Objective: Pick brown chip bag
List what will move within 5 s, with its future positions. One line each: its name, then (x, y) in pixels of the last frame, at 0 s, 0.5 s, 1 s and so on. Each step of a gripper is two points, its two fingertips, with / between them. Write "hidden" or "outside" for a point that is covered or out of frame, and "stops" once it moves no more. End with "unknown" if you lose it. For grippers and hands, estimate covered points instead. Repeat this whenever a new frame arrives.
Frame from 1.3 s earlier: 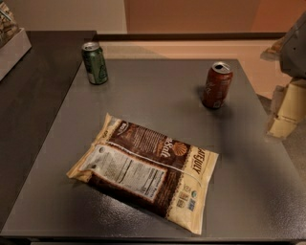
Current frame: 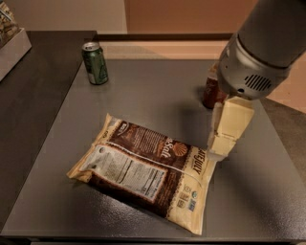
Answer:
brown chip bag: (148, 169) (148, 169) (148, 169) (148, 169) (148, 169) (148, 169) (148, 169) (148, 167) (148, 156) (143, 139) (141, 118)
robot gripper: (215, 158)/(210, 73) (182, 167)/(184, 85) (159, 175)/(164, 95) (154, 178)/(159, 101) (149, 181)/(155, 106) (148, 181)/(155, 110) (146, 183)/(152, 115) (146, 175)/(151, 123) (149, 150)/(152, 140) (150, 135)/(153, 127) (154, 114)/(156, 108)

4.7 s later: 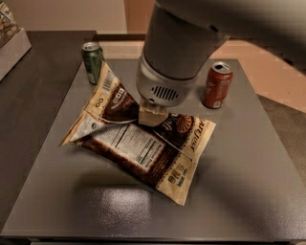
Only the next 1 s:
brown chip bag: (141, 134) (139, 109) (134, 84)
robot gripper: (151, 130)/(153, 123) (156, 106)/(158, 99) (161, 79)/(164, 73)

